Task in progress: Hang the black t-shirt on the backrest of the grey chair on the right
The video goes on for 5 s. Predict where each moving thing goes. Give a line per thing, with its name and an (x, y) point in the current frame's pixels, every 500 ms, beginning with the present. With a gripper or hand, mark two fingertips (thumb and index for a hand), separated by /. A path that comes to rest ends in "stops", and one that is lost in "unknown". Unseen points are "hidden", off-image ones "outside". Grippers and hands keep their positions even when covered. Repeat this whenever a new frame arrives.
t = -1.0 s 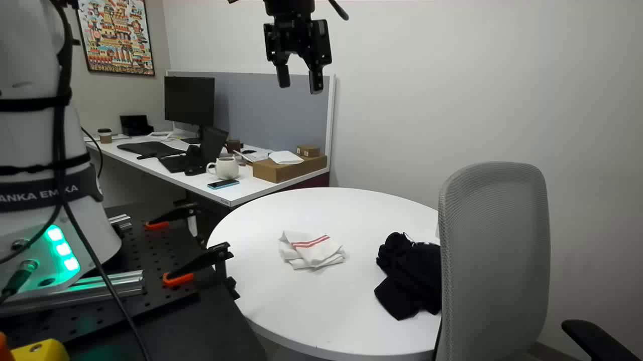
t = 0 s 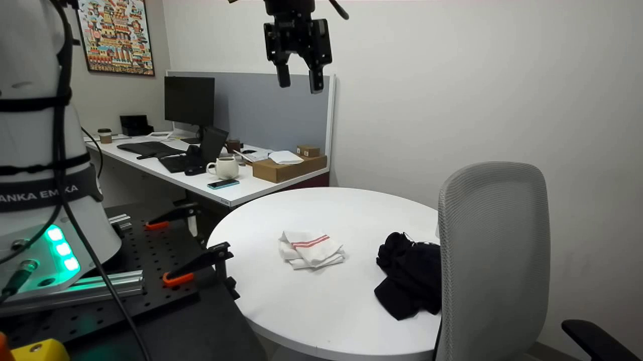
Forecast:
hand on the left: outside outside outside outside (138, 168)/(146, 160) (137, 168)/(144, 160) (135, 167)/(142, 160) outside outside (149, 146)/(157, 149) (138, 119)/(132, 112)
hand on the right: outside outside outside (109, 200)/(117, 202) (183, 182)/(192, 180) (197, 179)/(208, 179) stops
gripper: (319, 93)/(289, 88) (356, 71)/(325, 75) (398, 83)/(372, 86) (420, 125)/(405, 120) (414, 161)/(409, 153) (420, 199)/(416, 188) (421, 215)/(419, 202) (427, 235)/(424, 221) (429, 256)/(426, 242) (424, 264)/(423, 257) (432, 241)/(432, 240)

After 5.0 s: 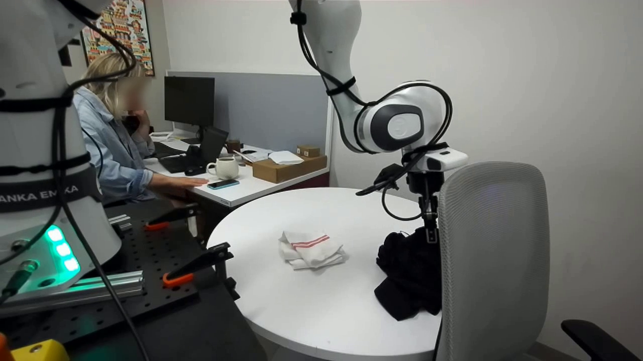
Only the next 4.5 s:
black t-shirt: (415, 272) (421, 254) (421, 201) (422, 146) (444, 114) (475, 112) (505, 139) (475, 229) (472, 237) (472, 238)
hand on the right: (194, 179)/(208, 180) (195, 168)/(206, 167) stops
gripper: (432, 241)/(432, 240) (452, 184)/(451, 183) (440, 111)/(439, 110) (434, 26)/(433, 26) outside outside (591, 24)/(577, 27) outside/(591, 76) (601, 38)/(536, 44) (477, 73)/(439, 70)

